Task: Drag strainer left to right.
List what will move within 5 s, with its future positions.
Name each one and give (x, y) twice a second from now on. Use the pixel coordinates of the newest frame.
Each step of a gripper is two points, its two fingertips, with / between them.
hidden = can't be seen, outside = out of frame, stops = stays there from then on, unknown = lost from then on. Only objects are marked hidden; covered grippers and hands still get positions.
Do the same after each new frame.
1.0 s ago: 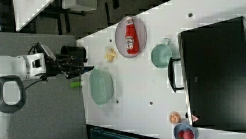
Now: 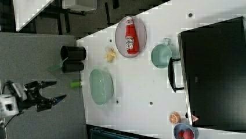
green oval strainer: (101, 86) (101, 86) (101, 86) (101, 86) (102, 86) (103, 86) (105, 86) (111, 84) (119, 82) (126, 80) (130, 80)
black robot gripper: (57, 82)/(66, 96) (69, 85)/(75, 99) (82, 83)/(85, 97) (98, 82)/(100, 95) (104, 81)/(106, 95) (106, 81)/(108, 95) (107, 79)/(109, 94) (114, 77)/(116, 92) (123, 73)/(125, 90) (127, 71)/(129, 87) (124, 70)/(129, 85)

